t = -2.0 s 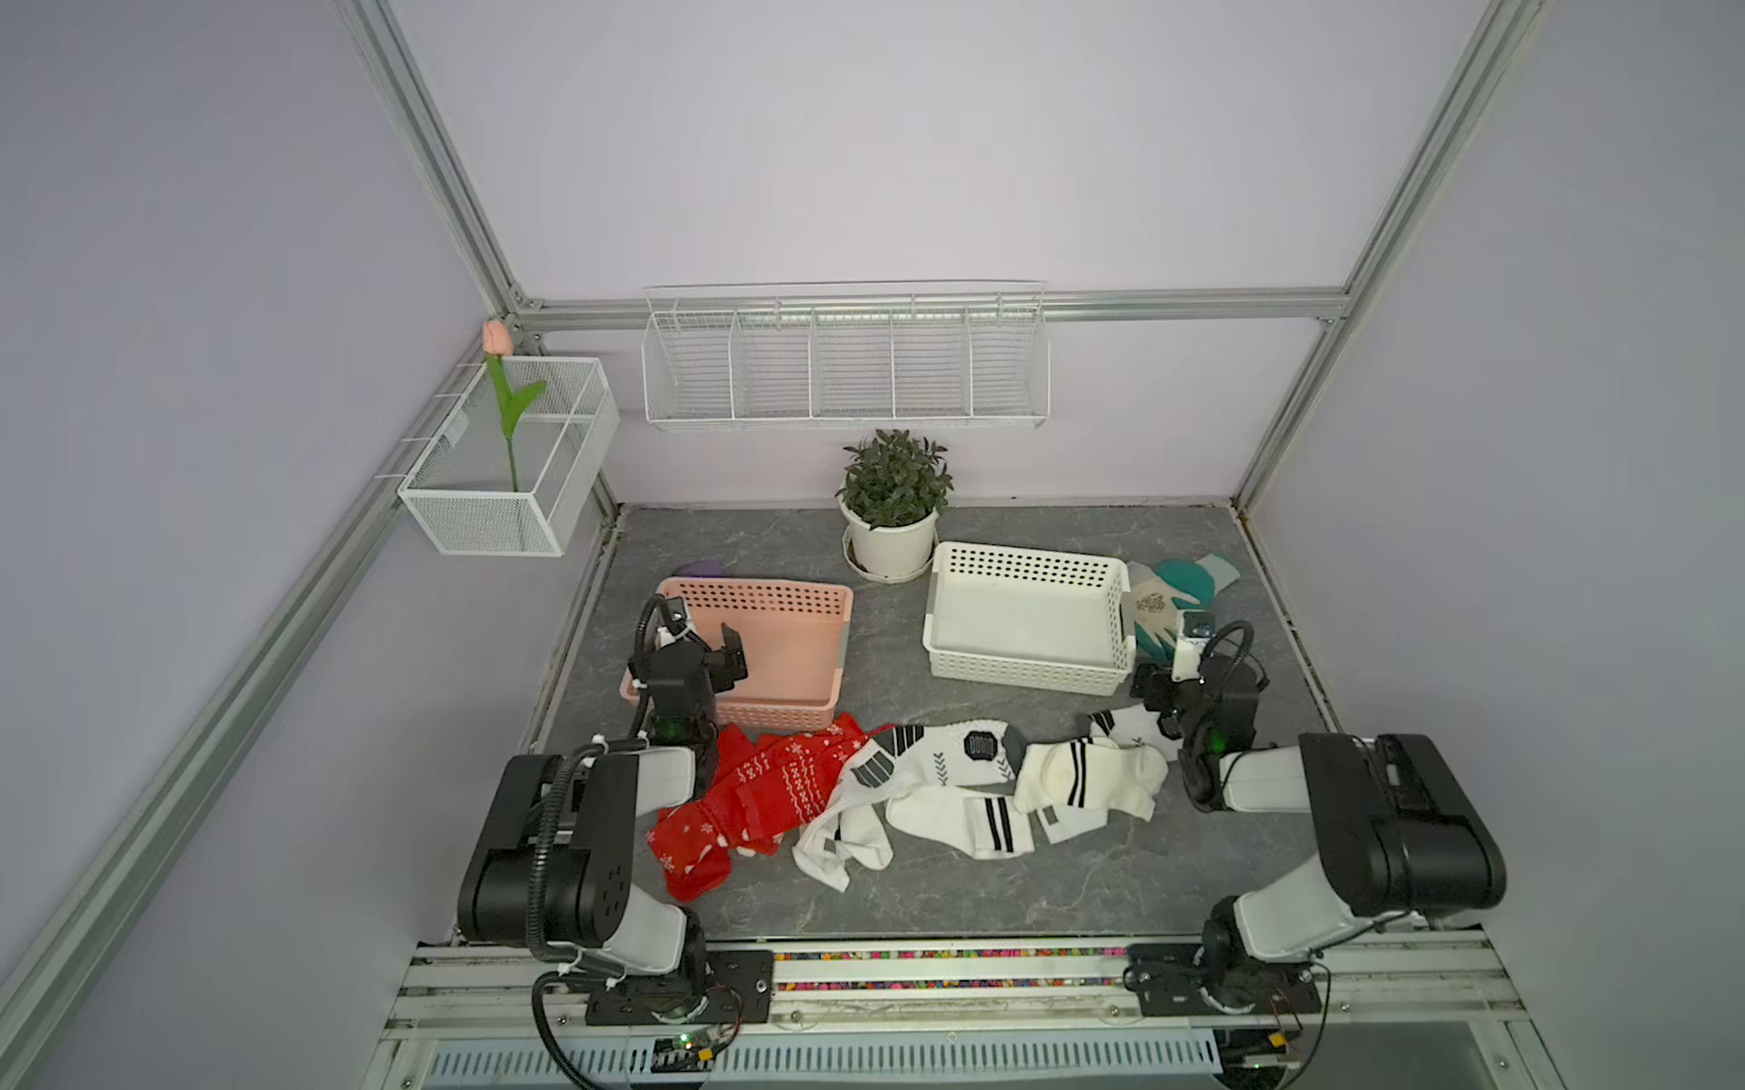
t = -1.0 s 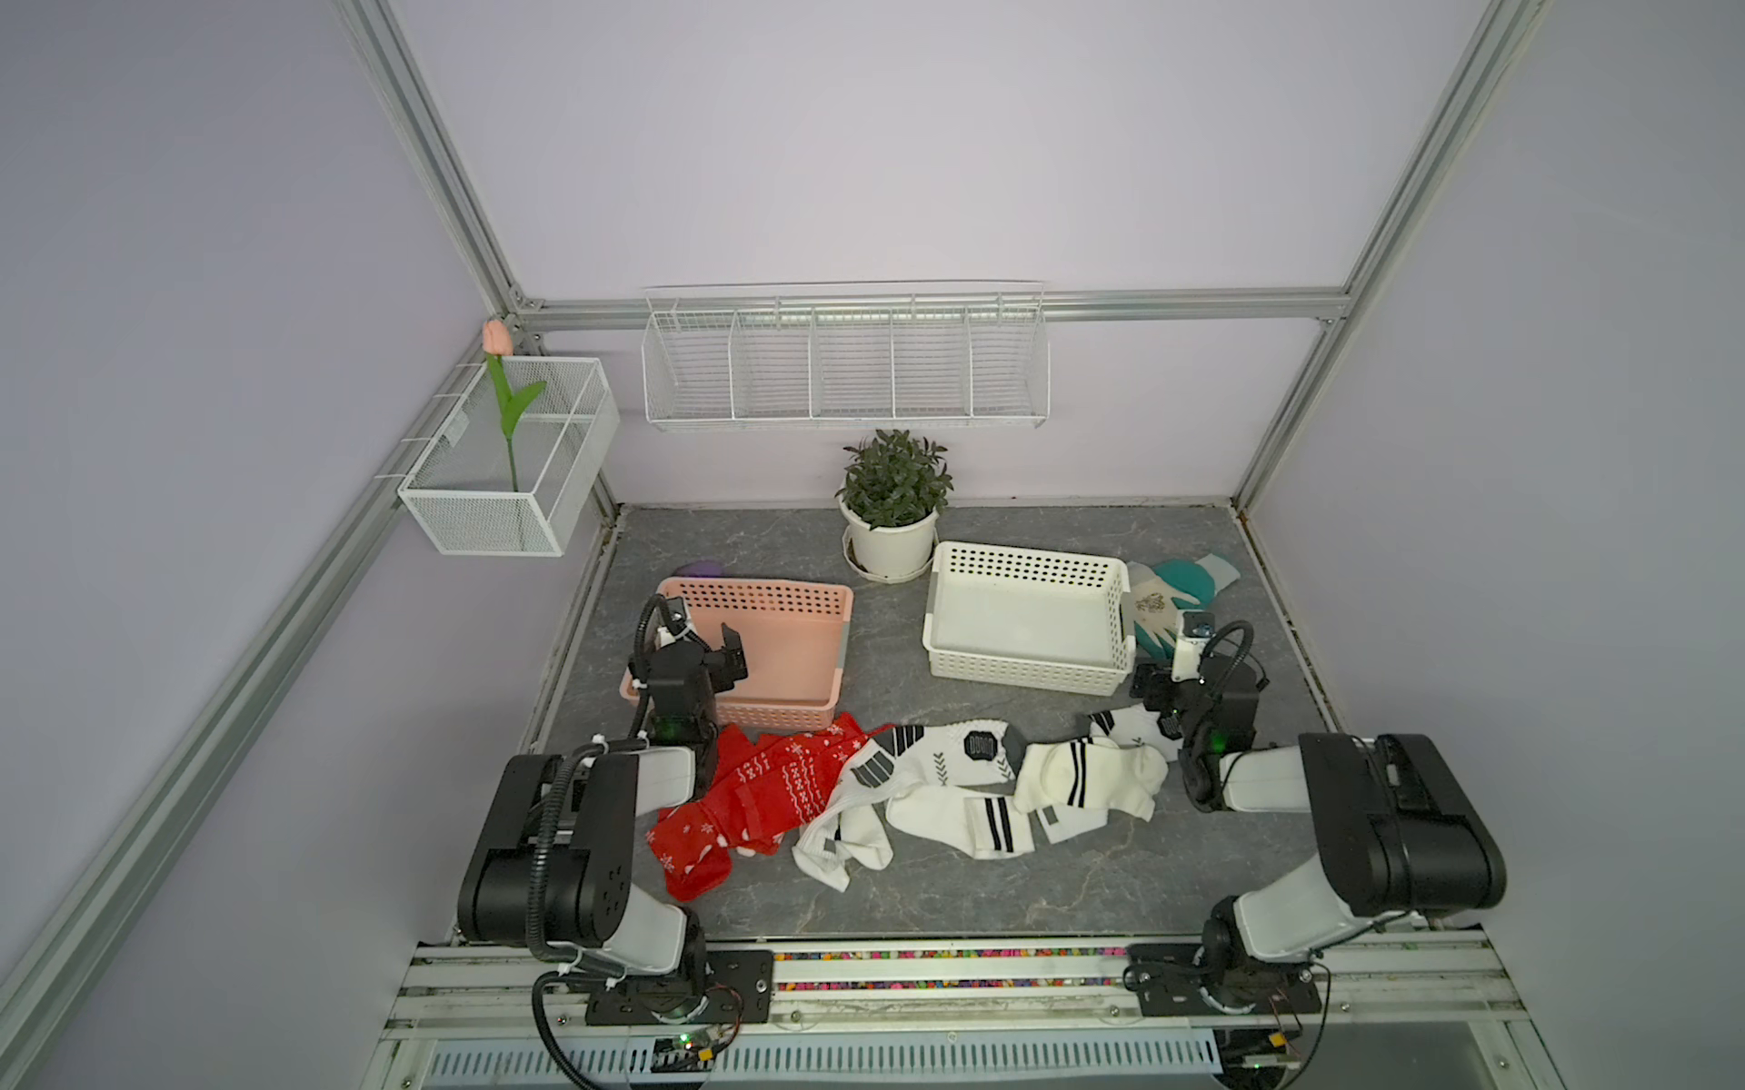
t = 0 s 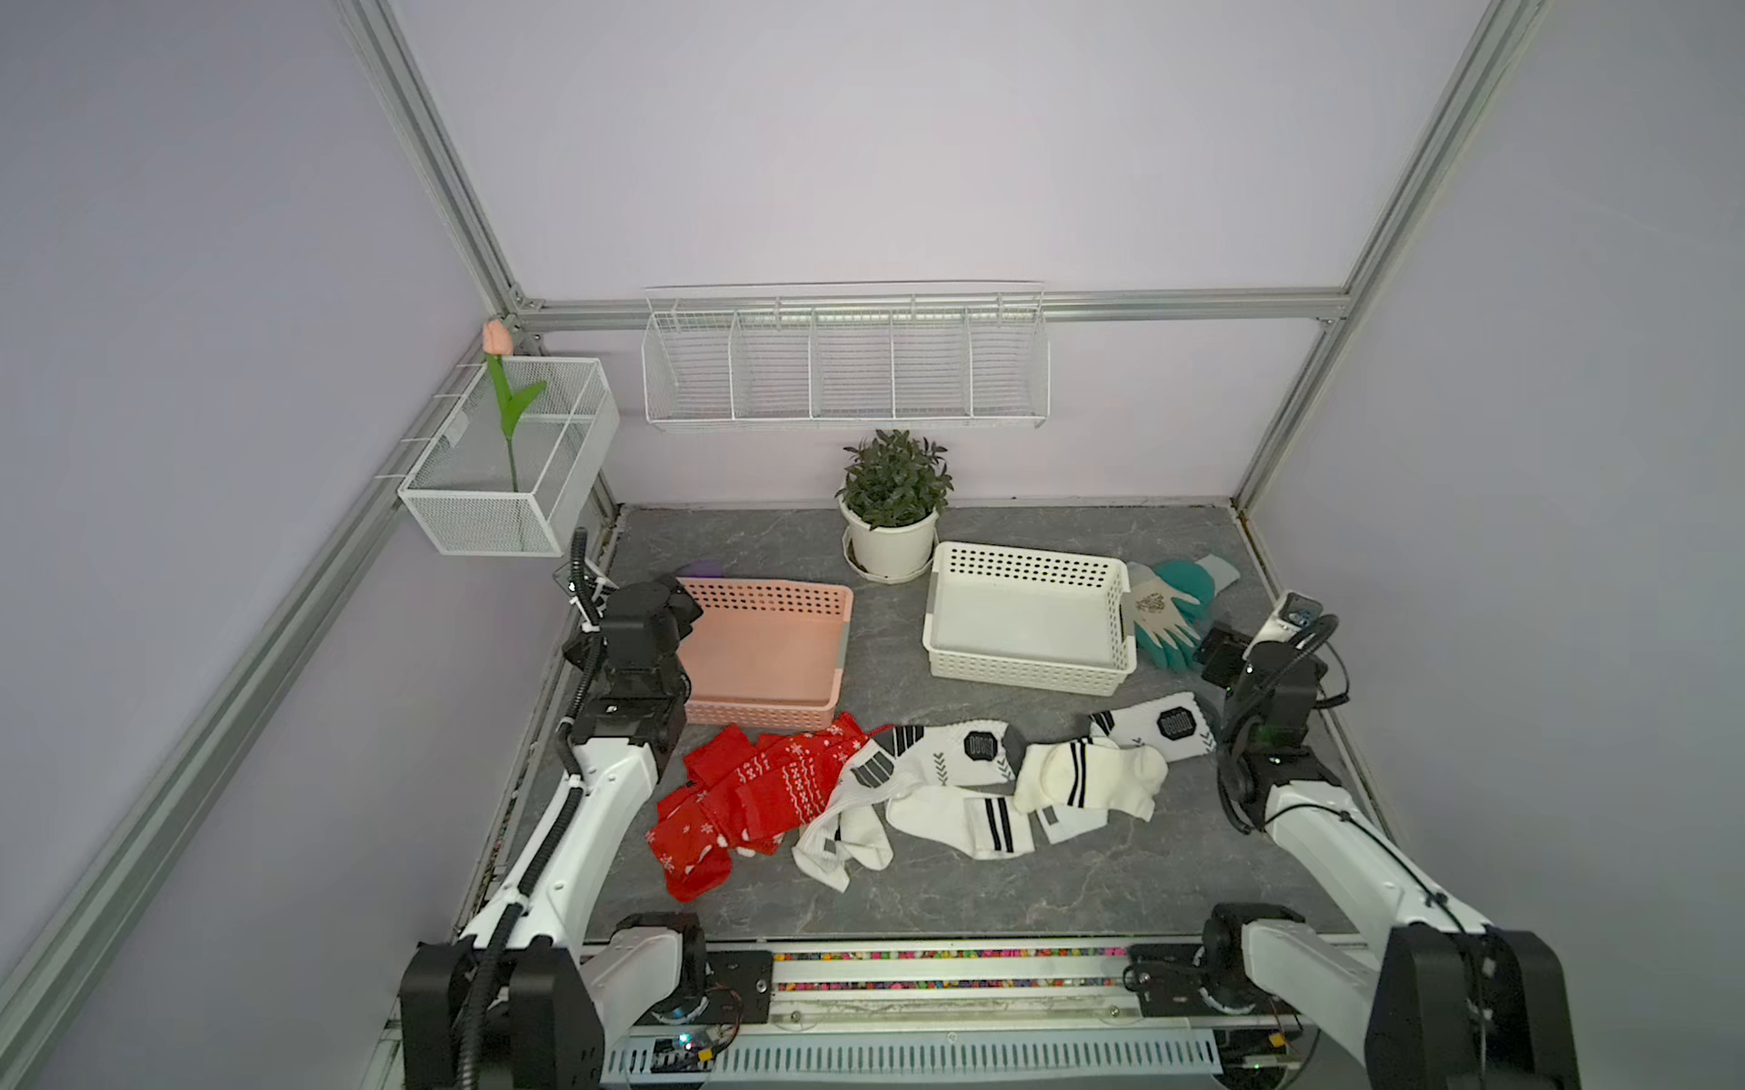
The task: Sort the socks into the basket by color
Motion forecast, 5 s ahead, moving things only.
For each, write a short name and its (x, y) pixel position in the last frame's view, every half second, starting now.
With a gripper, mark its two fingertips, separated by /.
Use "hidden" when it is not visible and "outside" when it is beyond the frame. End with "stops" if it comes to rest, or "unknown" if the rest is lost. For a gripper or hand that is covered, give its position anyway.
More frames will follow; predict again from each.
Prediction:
cream sock with black stripes: (1104, 777) (1104, 777) (1104, 777) (1104, 777) (1104, 777) (1104, 777) (1104, 777) (1104, 777) (1107, 777) (1122, 776) (1140, 763)
robot's left gripper: (592, 624)/(656, 578) (650, 594)/(716, 557) (689, 546)/(763, 523) (688, 561)/(763, 539) (688, 570)/(763, 548) stops
robot's right gripper: (1225, 617)/(1291, 644) (1201, 611)/(1267, 636) (1122, 716)/(1187, 719) (1064, 757)/(1111, 762) (1037, 755)/(1071, 760) (1035, 763)/(1061, 767) (1039, 771)/(1057, 774) (1043, 773)/(1047, 774) (1053, 772)/(1056, 773) (1095, 750)/(1098, 751) (1130, 746)/(1134, 747)

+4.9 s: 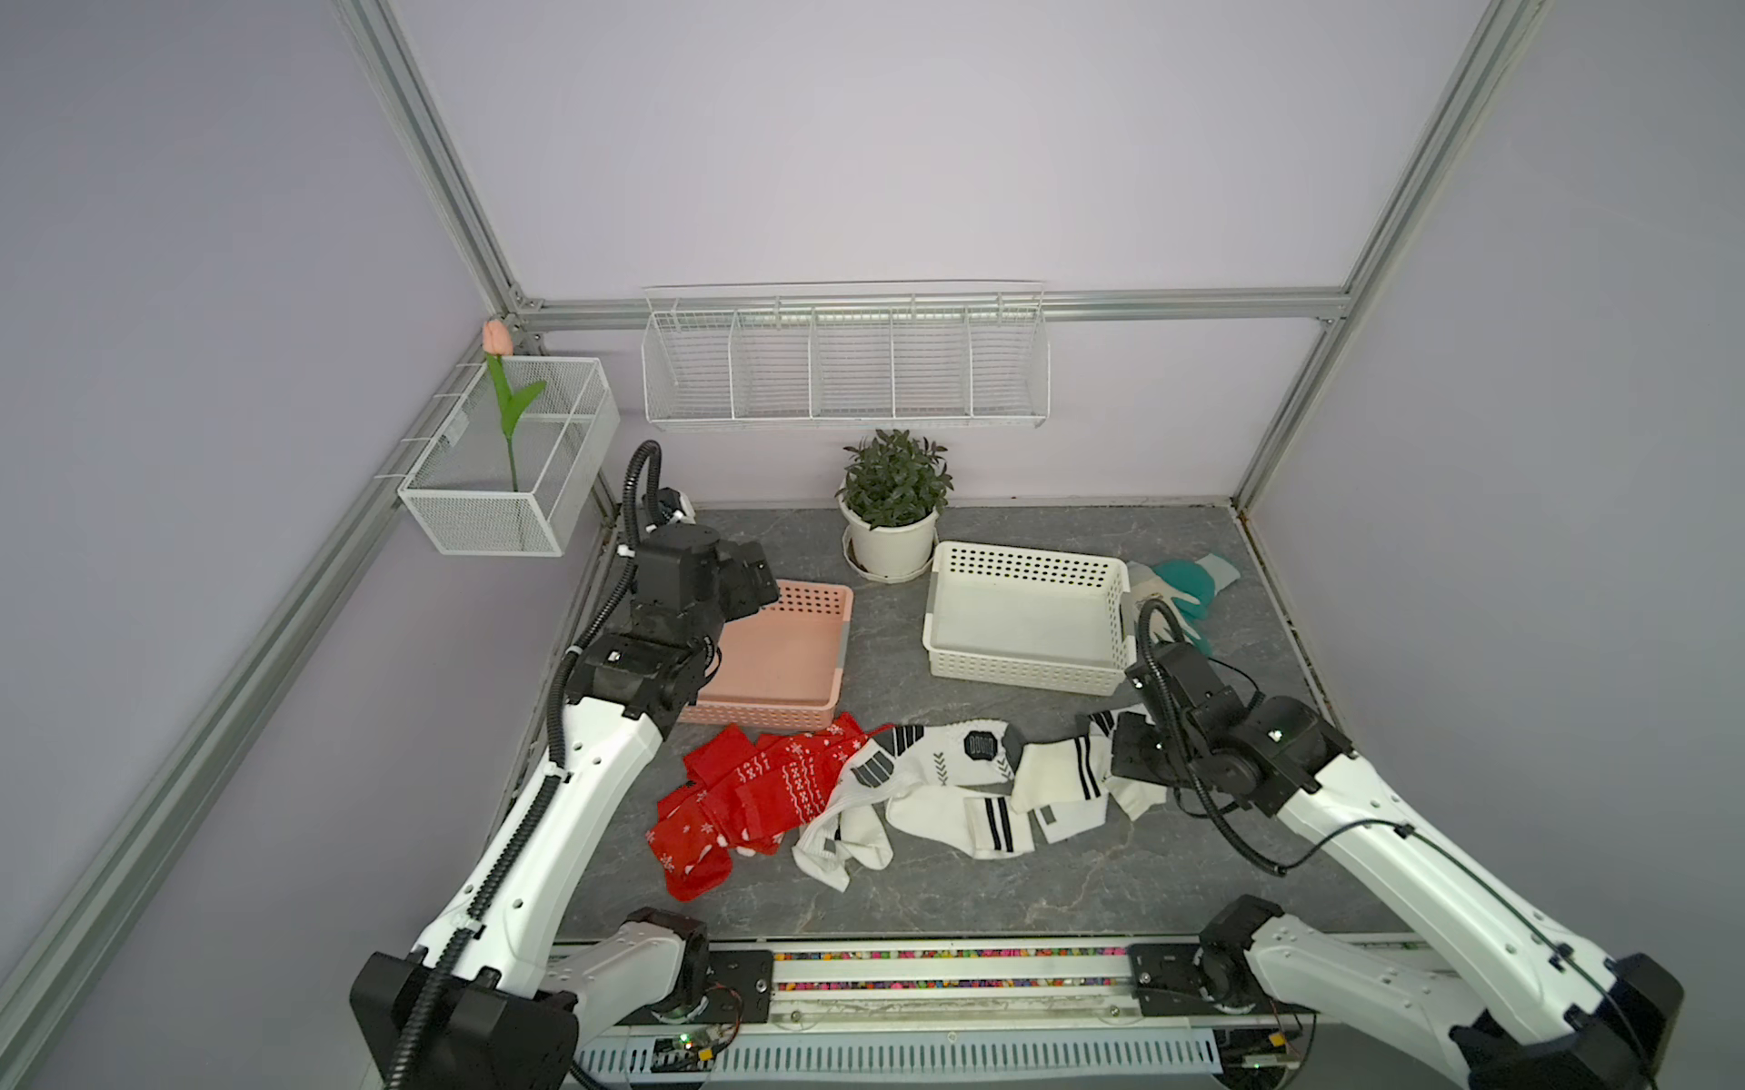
cream sock with black stripes: (1140, 771) (1143, 730) (1131, 669) (1095, 595) (1084, 608) (1072, 626) (1050, 628) (1039, 627) stops
robot's left gripper: (680, 575)/(755, 552) (681, 576)/(756, 552) (681, 576)/(756, 553) (686, 577)/(760, 553) (687, 579)/(760, 554) (687, 579)/(760, 555) (687, 579)/(760, 555) (687, 579)/(760, 555) (699, 583)/(770, 559) (712, 588)/(783, 566) (723, 589)/(795, 570)
robot's right gripper: (1126, 750)/(1129, 751) (1143, 713)/(1147, 714) (1132, 640)/(1136, 641) (1093, 547)/(1097, 547) (1077, 566)/(1080, 566) (1054, 591)/(1057, 591) (1022, 597)/(1028, 598) (997, 604)/(1009, 604) (1018, 615)/(1032, 616) (1074, 640)/(1094, 640) (1110, 736)/(1134, 739)

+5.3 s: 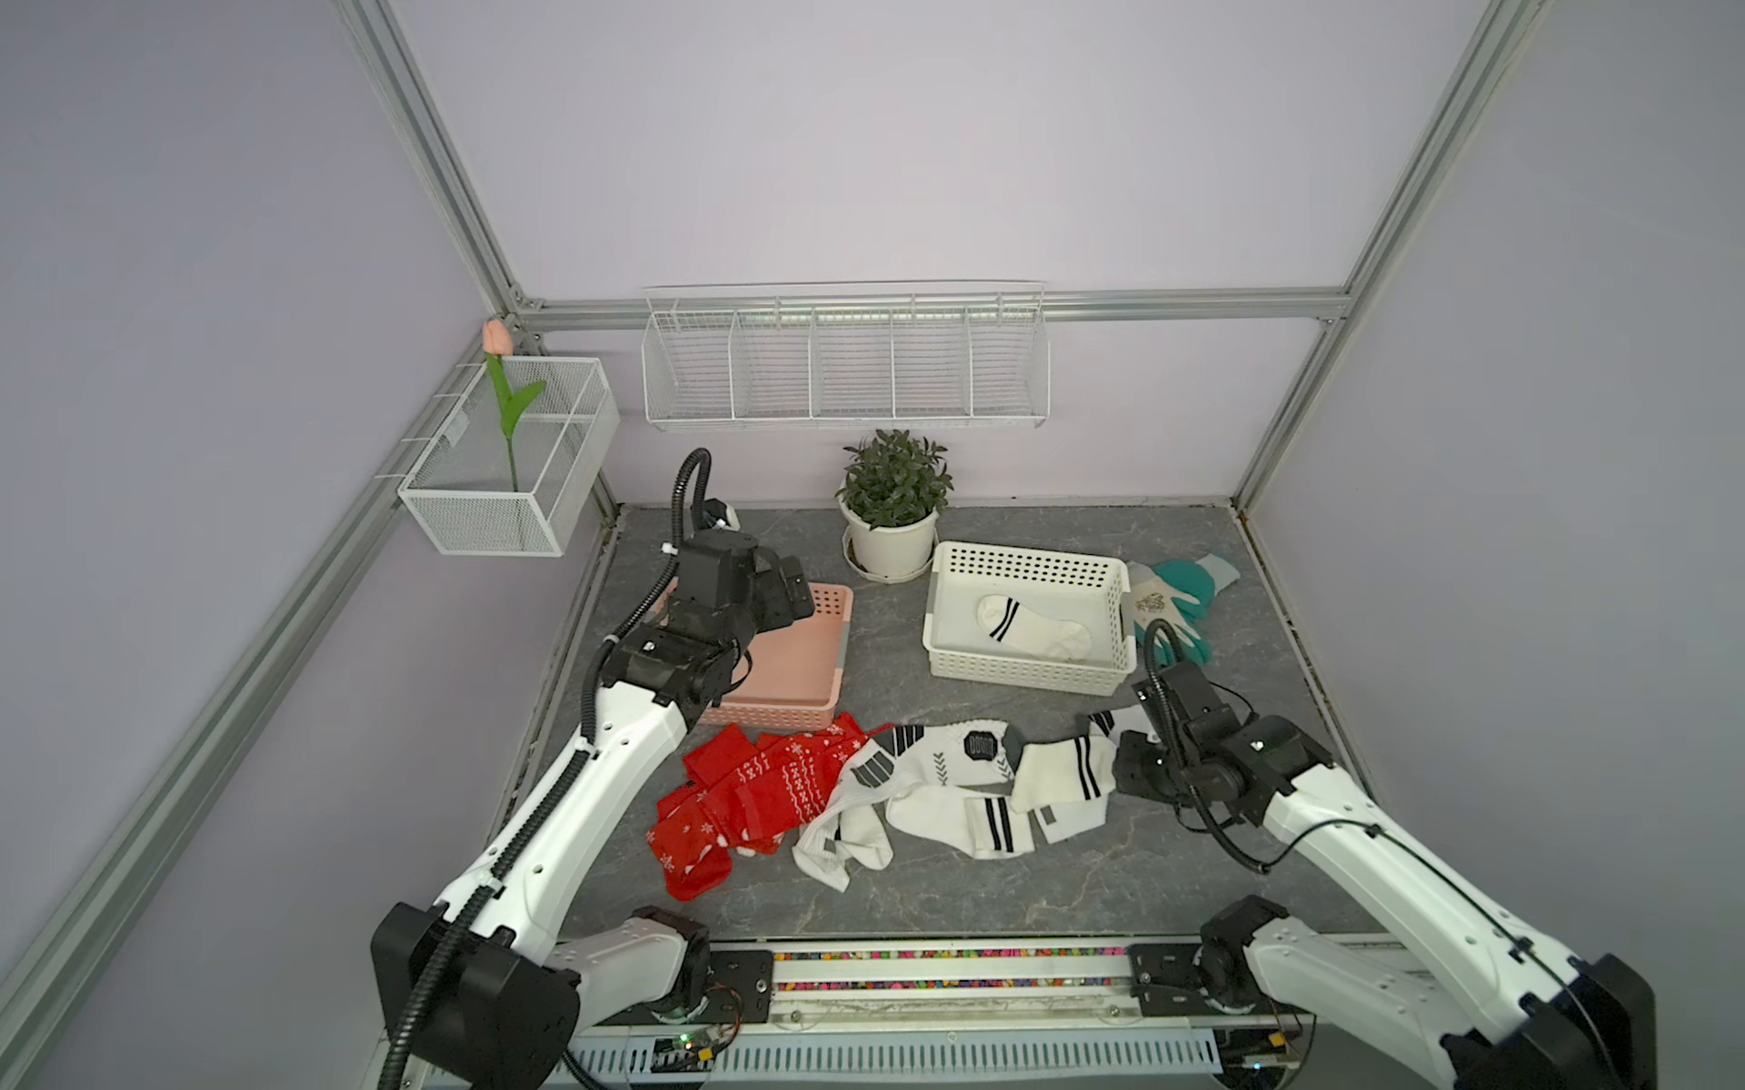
cream sock with black stripes: (1066, 774) (1066, 774) (1066, 774) (1061, 772) (1058, 765) (1056, 746) (1040, 703) (1020, 665) (1001, 627) (997, 604) (995, 595)
robot's right gripper: (1115, 768)/(1146, 775) (1106, 768)/(1135, 780) (1095, 761)/(1122, 772) (1098, 763)/(1111, 768) (1091, 754)/(1096, 756) (1081, 722)/(1085, 723) (1055, 683)/(1058, 684) (1024, 634)/(1027, 634) (1005, 598)/(1007, 599) (994, 560)/(996, 561) (974, 563)/(977, 564)

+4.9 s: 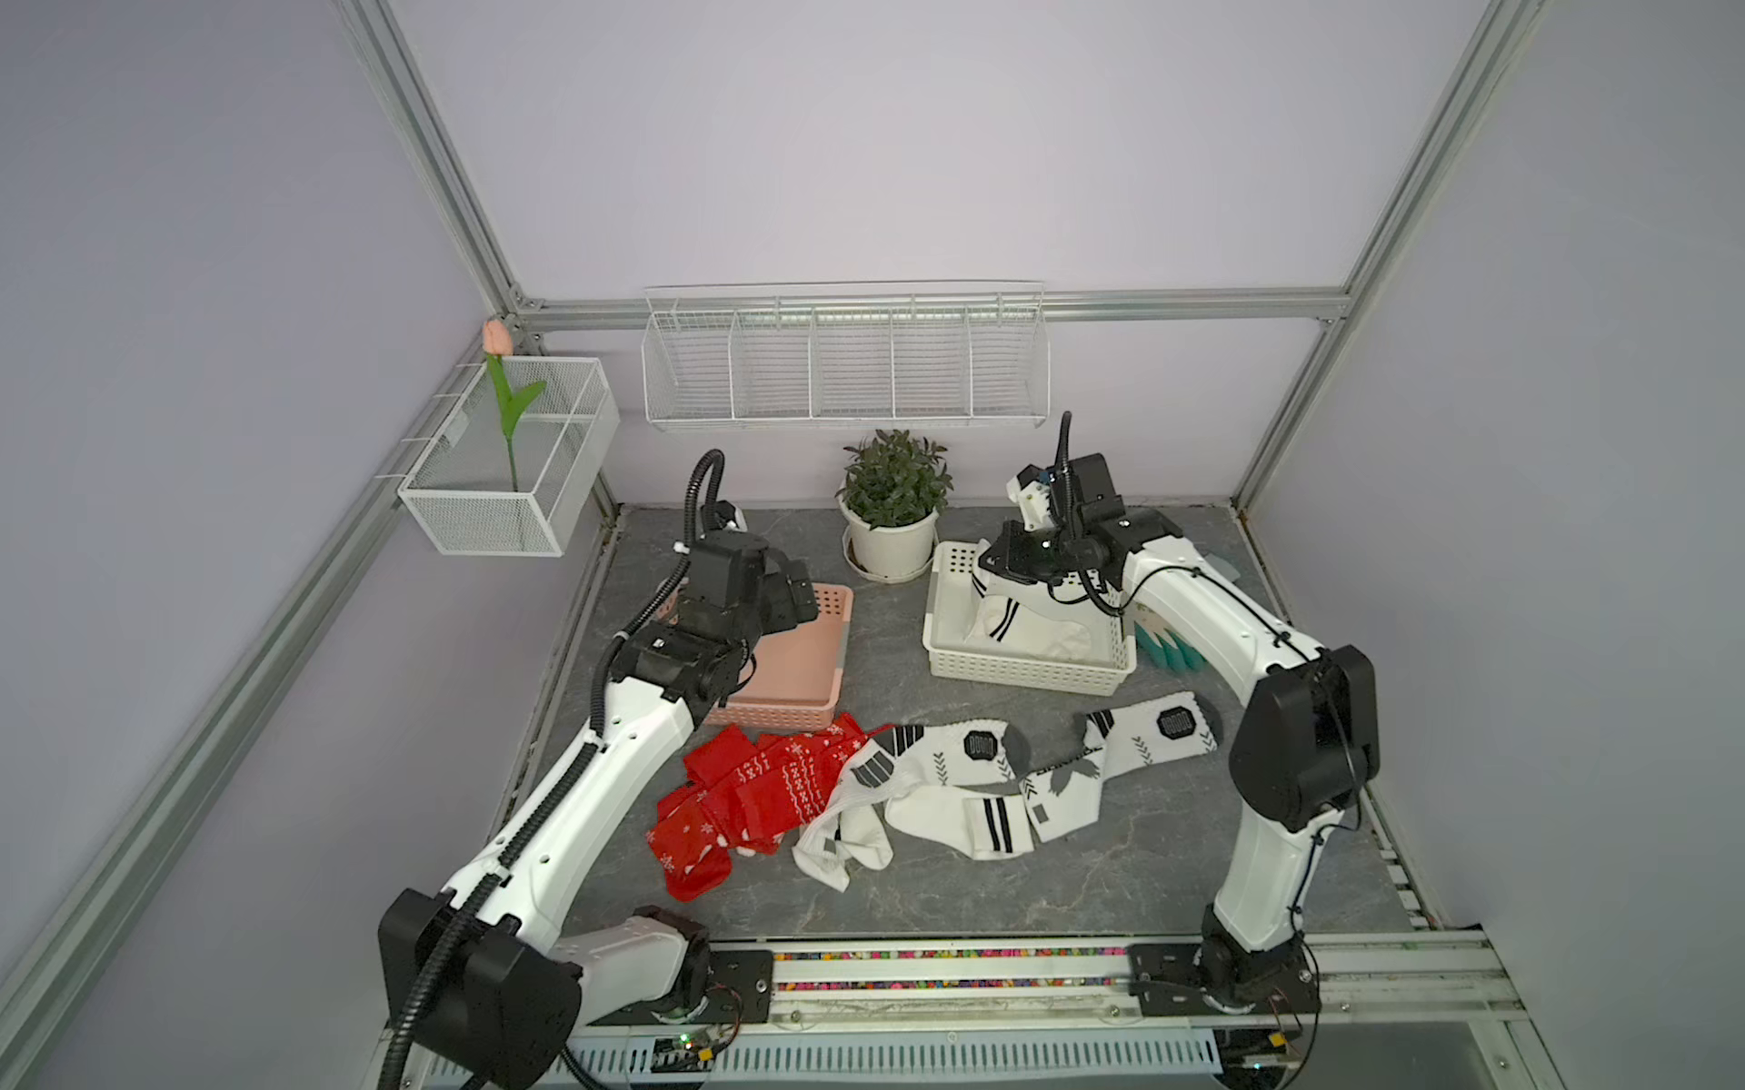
cream sock with black stripes: (995, 594) (995, 599) (1014, 613) (1011, 619) (1008, 625) stops
robot's right gripper: (980, 562)/(983, 563) (987, 571)/(990, 572) (1034, 594)/(1039, 595) (1052, 599)/(1064, 601) (1056, 609)/(1071, 612) (1050, 610)/(1068, 612) (1053, 638)/(1073, 638) (1076, 717)/(1103, 716) (1079, 768)/(1113, 770) (1074, 786)/(1107, 789) (1072, 784)/(1104, 789)

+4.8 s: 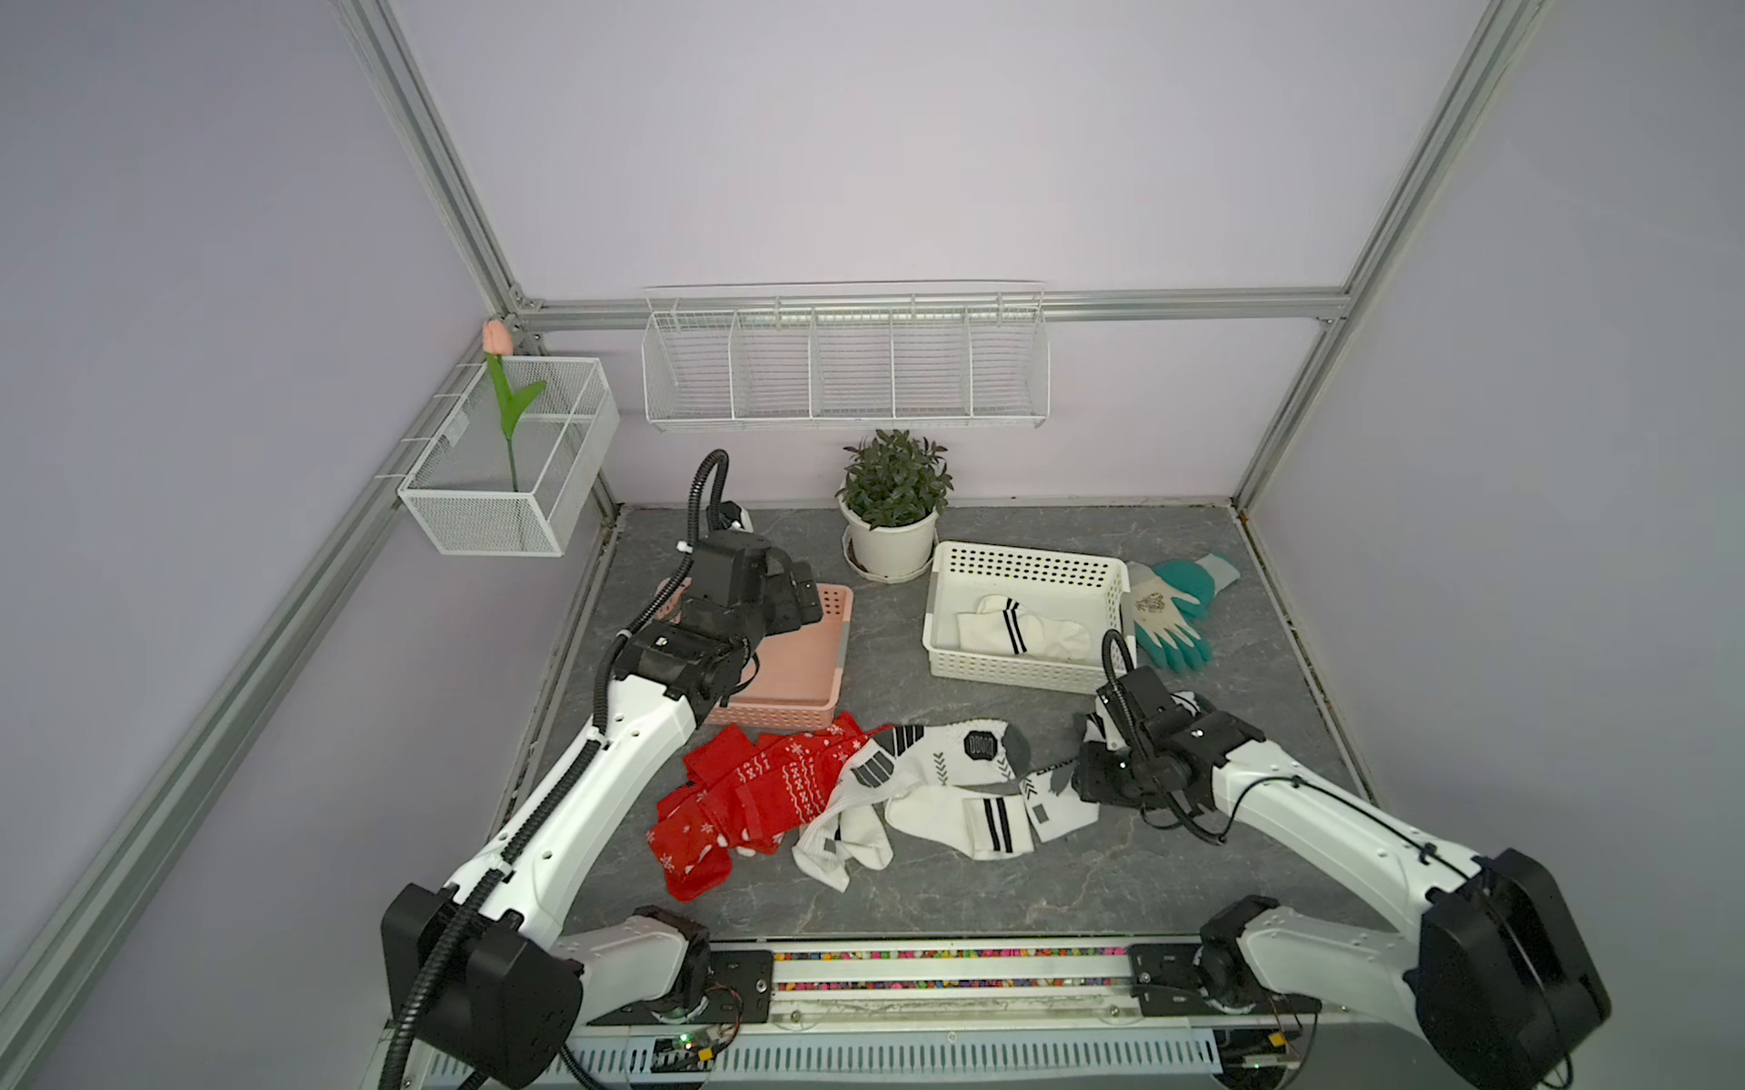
white sock with gray patches: (1123, 747) (1121, 749) (1118, 752) (1112, 749) (1110, 747) (1105, 740) (1087, 699) (1084, 651) (1087, 616) (1079, 604) (1055, 602)
robot's right gripper: (1074, 783)/(1106, 788) (1072, 785)/(1095, 789) (1079, 786)/(1086, 787) (1079, 759)/(1084, 760) (1094, 737)/(1098, 738) (1110, 725)/(1115, 725) (1095, 683)/(1099, 683) (1080, 616)/(1084, 616) (1082, 568)/(1086, 568) (1061, 551)/(1065, 551) (1024, 553)/(1028, 553)

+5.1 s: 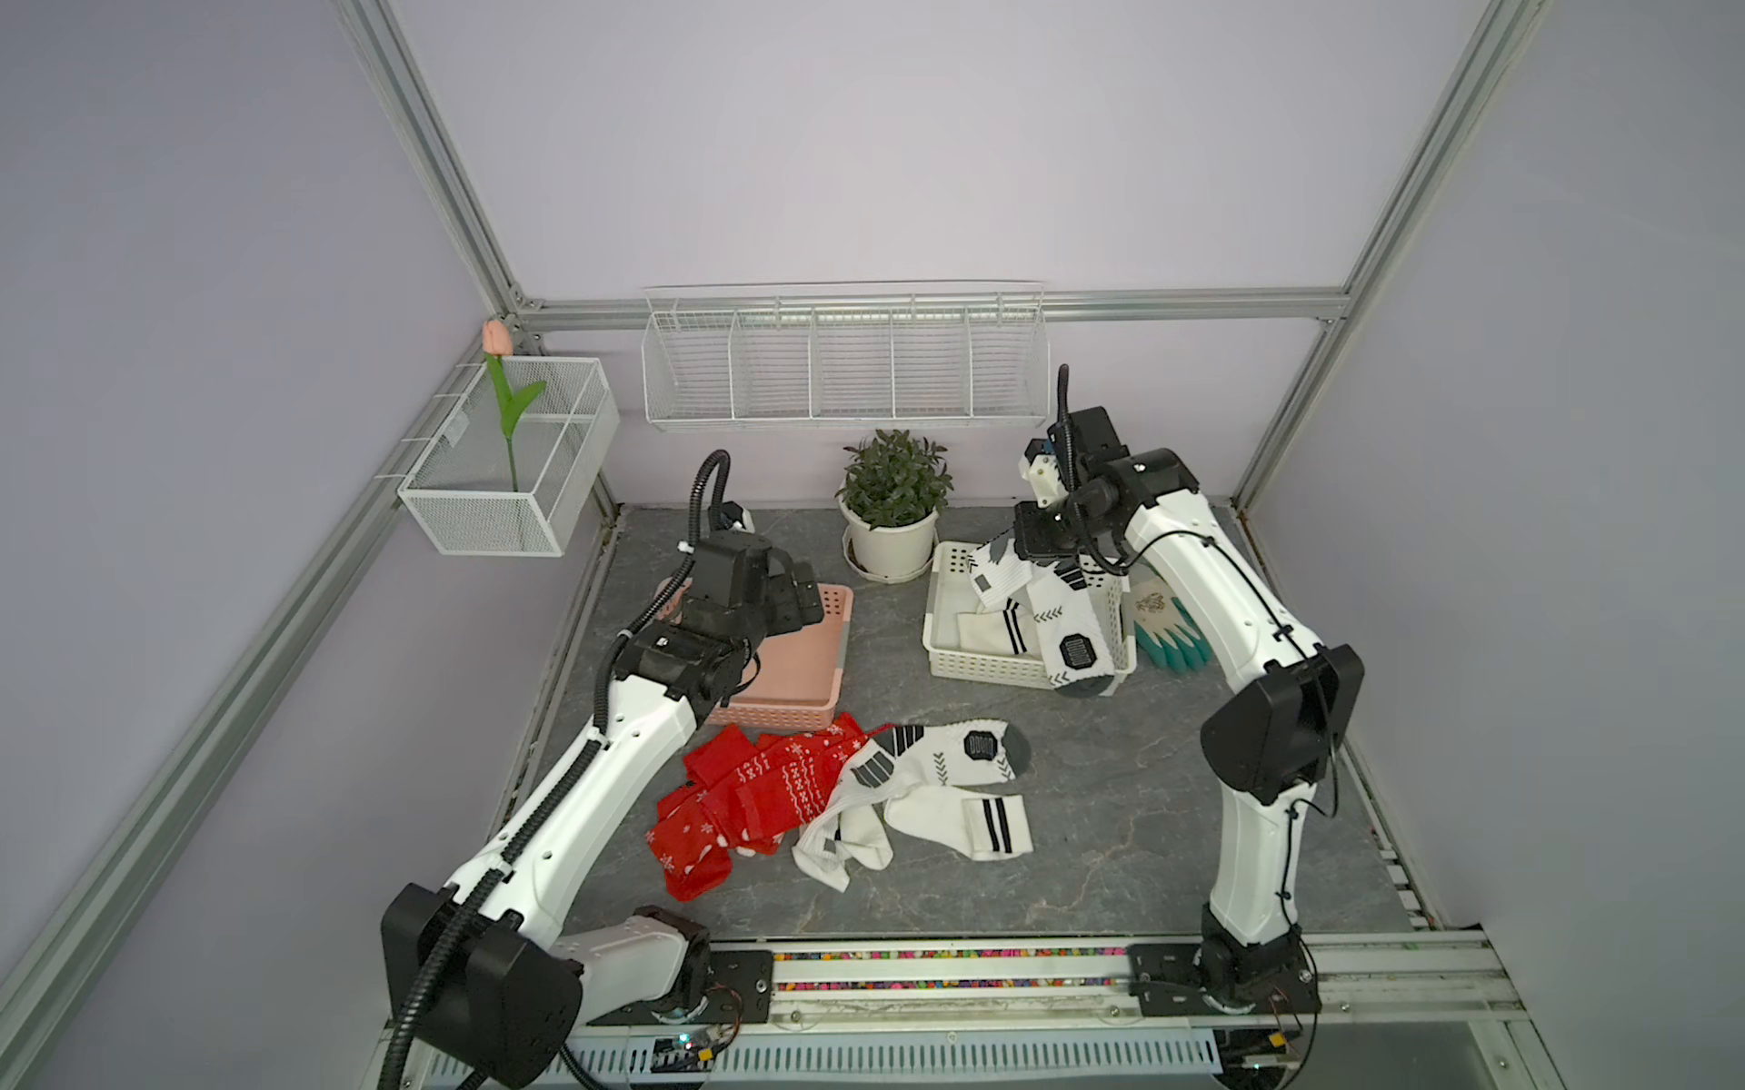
white sock with gray patches: (1050, 602) (1020, 598) (1009, 617) stops
robot's right gripper: (1018, 548)/(1022, 548) (988, 550)/(991, 550) (974, 582)/(989, 580) (982, 603)/(1004, 600) (1015, 614)/(1043, 611) (1033, 663)/(1073, 656) (1038, 665)/(1061, 661) (1041, 664)/(1074, 658) (1053, 680)/(1099, 675) (1036, 670)/(1082, 670) (1048, 674)/(1066, 675)

